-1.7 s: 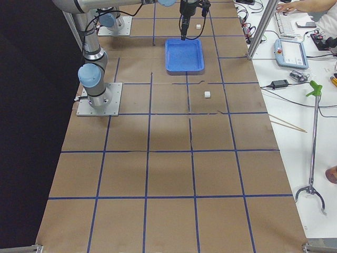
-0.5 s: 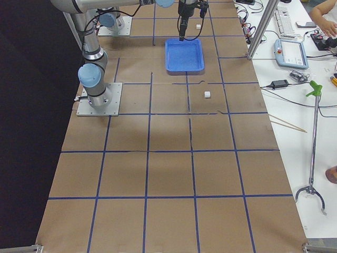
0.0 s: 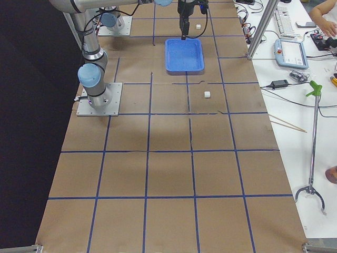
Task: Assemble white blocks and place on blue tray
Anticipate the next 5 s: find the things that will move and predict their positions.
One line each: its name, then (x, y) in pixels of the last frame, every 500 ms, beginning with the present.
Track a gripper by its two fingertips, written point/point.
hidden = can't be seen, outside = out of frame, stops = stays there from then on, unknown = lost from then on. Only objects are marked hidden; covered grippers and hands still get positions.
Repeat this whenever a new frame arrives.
white block: (199, 26) hidden hidden hidden hidden hidden hidden hidden (183, 54) stops
robot's left gripper: outside (195, 8)/(196, 14) (200, 18)/(200, 24) (197, 25)/(197, 30) (197, 26)/(197, 29) (198, 27)/(196, 29) (196, 32)/(192, 33) (190, 44)/(186, 44) (185, 55)/(180, 55) (187, 55)/(179, 55) (192, 43)/(180, 44)
robot's right gripper: (182, 30)/(183, 40) (180, 33)/(190, 43) (185, 46)/(200, 52) (195, 60)/(211, 61) (202, 69)/(217, 69) (200, 74)/(215, 74) (199, 83)/(213, 82) (200, 91)/(213, 90) (198, 95)/(212, 94) (198, 96)/(211, 95) (201, 95)/(209, 95)

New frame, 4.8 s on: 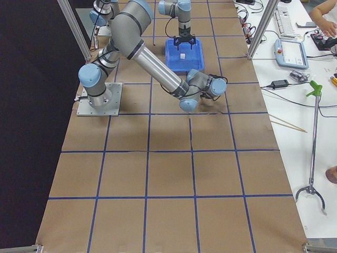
white block: hidden hidden hidden hidden (205, 74) (199, 69) (193, 63) (187, 58) (185, 58) (184, 59) (183, 60)
robot's left gripper: (190, 50)/(178, 51) (192, 29)/(180, 32) (190, 11)/(181, 16) outside outside stops
robot's right gripper: (200, 96)/(210, 95) (202, 95)/(209, 95) (203, 95)/(209, 95) (208, 90)/(213, 89) (203, 76)/(208, 76) (195, 61)/(200, 61) (190, 54)/(195, 54) (185, 58)/(189, 58) (182, 60)/(187, 60) (180, 60)/(185, 60) (180, 60)/(184, 60)

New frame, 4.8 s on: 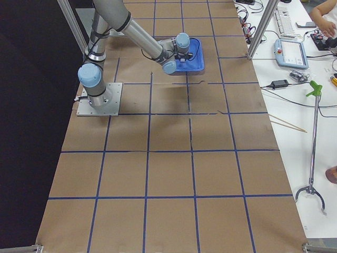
robot's right gripper: (180, 60)/(184, 60) (180, 60)/(184, 60) (180, 59)/(185, 59) (180, 59)/(185, 59) (180, 60)/(185, 60) (180, 60)/(184, 60) (180, 60)/(185, 60) (177, 58)/(187, 58) (179, 55)/(191, 56) (182, 50)/(194, 53) (184, 48)/(195, 55)

